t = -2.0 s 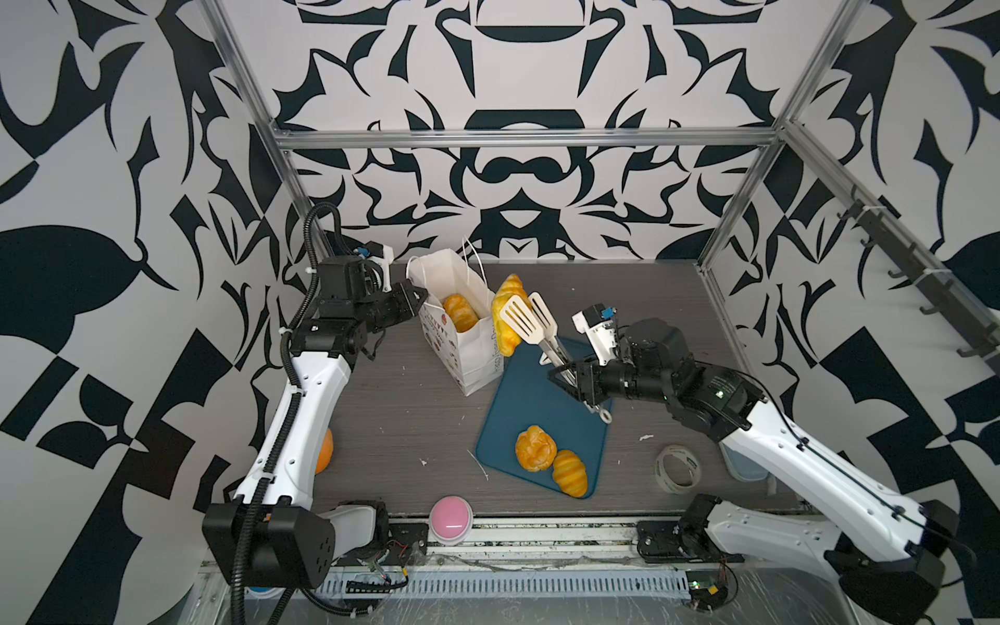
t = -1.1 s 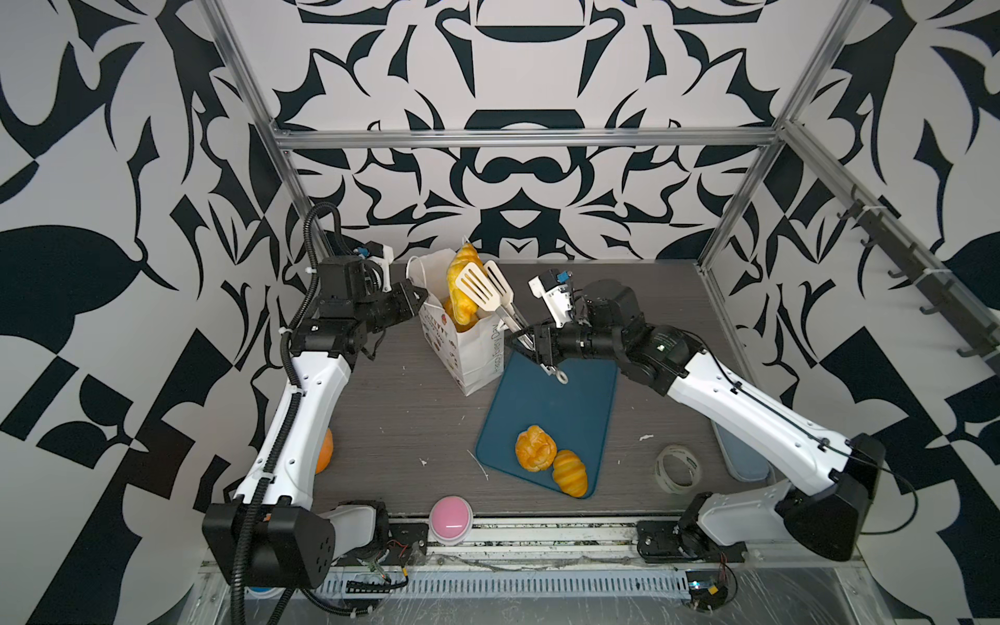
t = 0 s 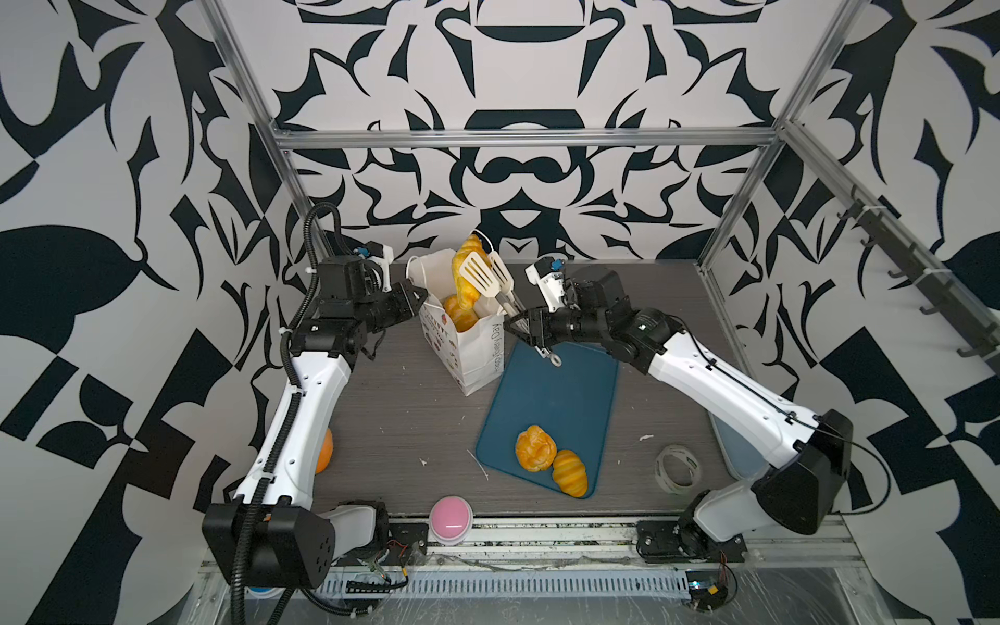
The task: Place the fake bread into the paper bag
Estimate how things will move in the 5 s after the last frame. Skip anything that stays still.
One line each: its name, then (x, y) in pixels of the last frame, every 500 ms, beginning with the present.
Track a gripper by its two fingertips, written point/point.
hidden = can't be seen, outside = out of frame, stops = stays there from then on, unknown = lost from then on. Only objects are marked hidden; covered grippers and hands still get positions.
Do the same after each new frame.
long yellow croissant: (469, 272) (466, 289) (464, 311) stops
slotted kitchen tongs: (511, 305) (506, 314) (506, 314) (510, 312) (528, 303) (550, 328) (566, 367) (571, 404) (572, 427) (573, 438) (573, 448)
robot's right gripper: (504, 326)/(515, 323) (501, 333)/(513, 331) (500, 334)/(514, 331) (500, 332)/(515, 328) (518, 322)/(532, 317) (542, 349)/(557, 344) (560, 387)/(576, 383) (565, 427)/(581, 422) (566, 452)/(585, 445) (568, 466)/(587, 457) (571, 475)/(590, 464)

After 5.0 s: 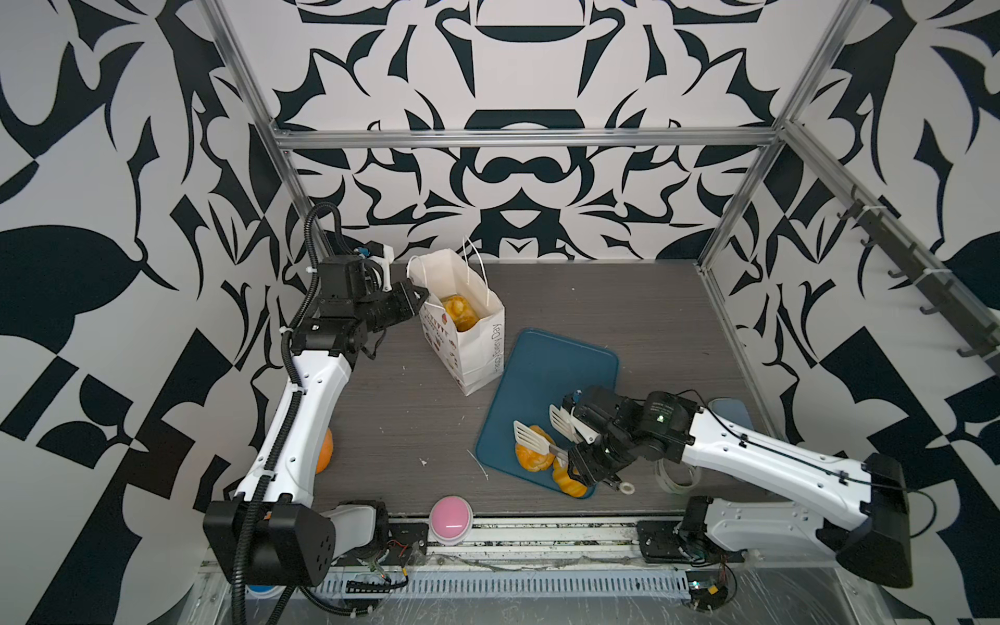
round golden bun: (536, 448) (536, 448) (536, 448) (536, 448) (535, 447) (536, 421) (534, 371) (510, 325) (483, 292) (463, 292) (473, 280)
slotted kitchen tongs: (573, 448) (575, 456) (573, 463) (572, 464) (571, 461) (572, 440) (573, 396) (553, 354) (531, 325) (508, 319) (514, 308)
robot's right gripper: (571, 475)/(590, 464) (572, 484)/(593, 472) (570, 489)/(591, 477) (569, 490)/(587, 479) (571, 486)/(583, 478) (571, 461)/(582, 455) (572, 415)/(584, 410) (554, 374)/(566, 367) (529, 347)/(541, 339) (508, 341)/(519, 334) (512, 329)/(524, 323)

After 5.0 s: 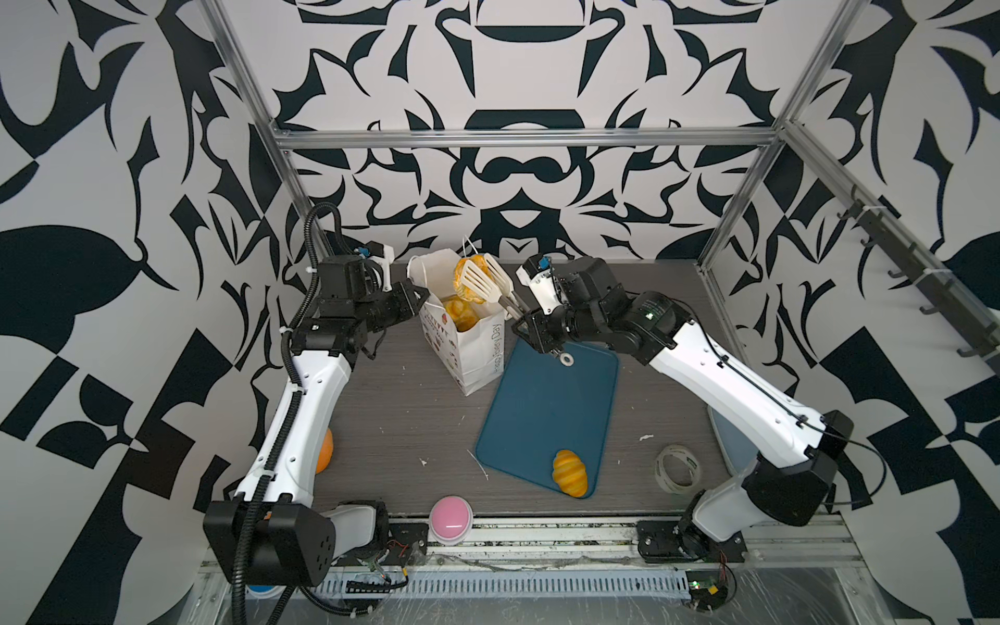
round golden bun: (473, 280) (466, 287) (469, 291) (469, 297) (469, 319) stops
slotted kitchen tongs: (514, 308) (506, 314) (505, 316) (505, 316) (505, 315) (506, 314) (528, 327) (553, 344) (579, 391) (598, 431) (603, 458)
robot's right gripper: (512, 329)/(524, 323) (505, 333)/(517, 327) (502, 337)/(517, 330) (500, 337)/(517, 329) (499, 338)/(517, 329) (501, 336)/(517, 329) (514, 342)/(529, 334) (545, 369)/(561, 361) (571, 415)/(589, 409) (592, 455)/(610, 451) (594, 486)/(612, 481)

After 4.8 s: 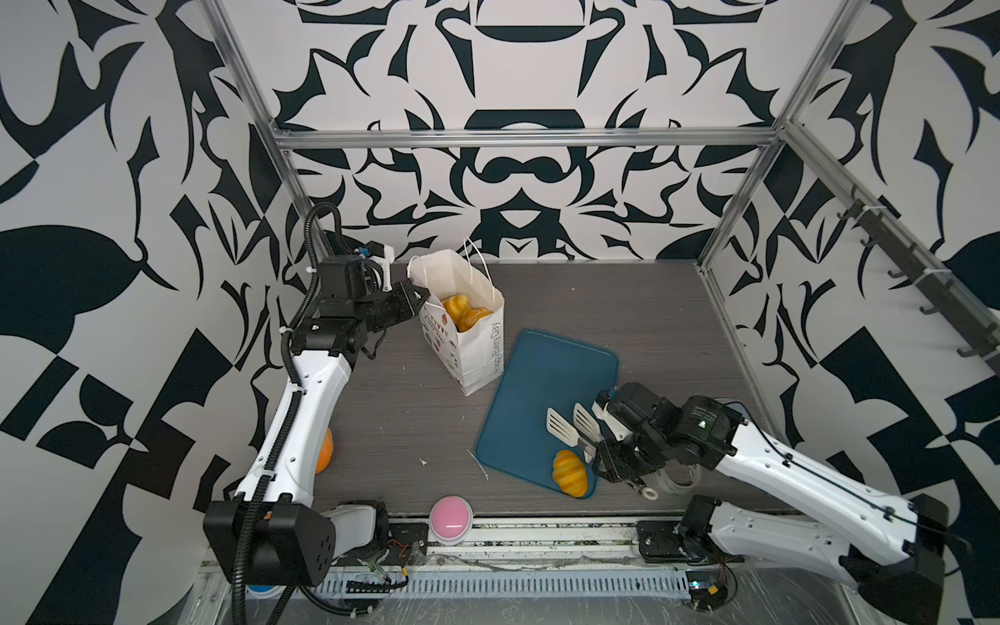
striped oval bread roll: (570, 473) (570, 473) (570, 473) (570, 473) (569, 472) (562, 462) (548, 425) (537, 383) (527, 343) (513, 311) (487, 295)
slotted kitchen tongs: (600, 448) (606, 473) (609, 484) (607, 488) (606, 490) (599, 481) (583, 448) (569, 409) (563, 373) (553, 344) (530, 328)
robot's right gripper: (594, 471)/(612, 467) (602, 499)/(621, 494) (605, 510)/(624, 504) (602, 514)/(621, 507) (602, 516)/(618, 510) (598, 506)/(612, 501) (578, 474)/(591, 470) (563, 426)/(576, 424) (559, 388)/(571, 386) (552, 364)/(564, 360) (527, 348)/(538, 344)

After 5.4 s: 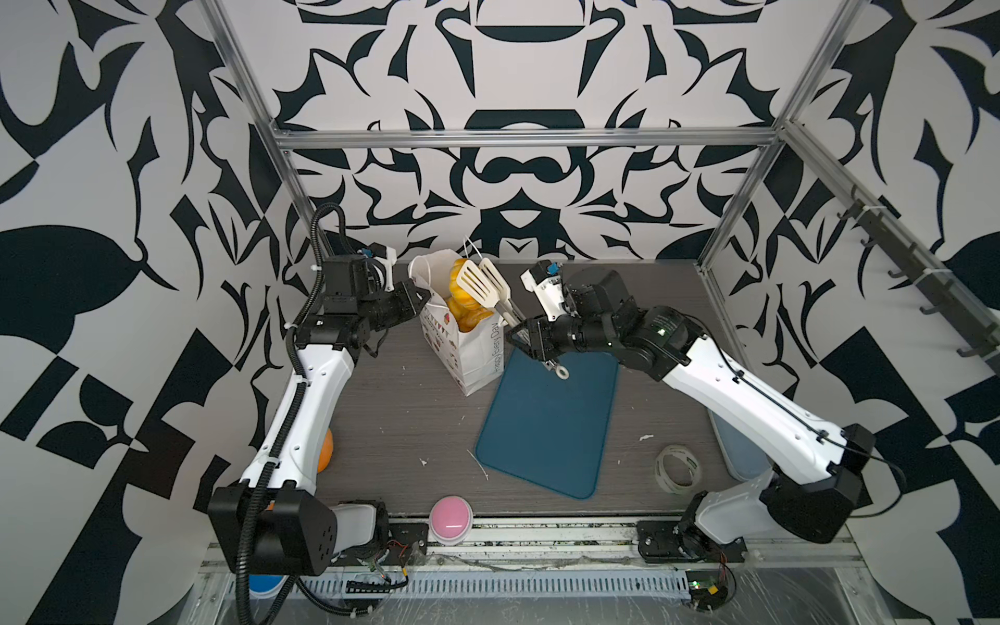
striped oval bread roll: (466, 283) (460, 284) (464, 283) (463, 301) (461, 312) stops
slotted kitchen tongs: (511, 316) (500, 310) (500, 308) (502, 308) (502, 306) (518, 299) (567, 294) (624, 300) (646, 319) (653, 337) (653, 347)
robot's left gripper: (429, 294)/(429, 294) (429, 294)/(429, 294) (429, 294)/(429, 294) (429, 294)/(429, 294) (429, 294)/(430, 294) (424, 293)/(438, 288) (421, 294)/(453, 286) (404, 318)/(441, 313) (394, 345)/(433, 338) (391, 356)/(430, 347) (390, 364)/(427, 352)
robot's right gripper: (506, 337)/(517, 333) (496, 333)/(508, 329) (497, 330)/(510, 326) (496, 330)/(512, 325) (496, 328)/(511, 323) (508, 318)/(522, 313) (557, 312)/(572, 308) (613, 314)/(627, 317) (632, 334)/(646, 340) (638, 354)/(651, 360) (639, 362)/(652, 369)

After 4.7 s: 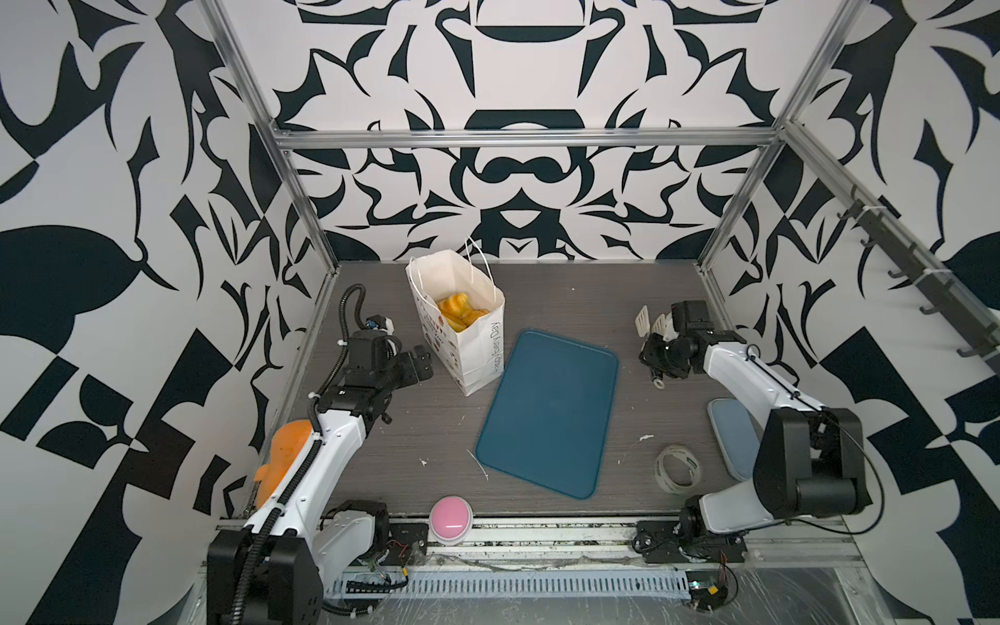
robot's left gripper: (391, 364)/(429, 353) (389, 360)/(426, 348) (388, 354)/(426, 348) (382, 343)/(422, 343) (384, 349)/(421, 349) stops
robot's right gripper: (640, 356)/(654, 363) (637, 365)/(650, 371) (637, 361)/(649, 367) (638, 360)/(655, 367) (636, 359)/(662, 370) (633, 363)/(667, 375) (641, 346)/(677, 358) (640, 363)/(679, 367) (635, 352)/(672, 352) stops

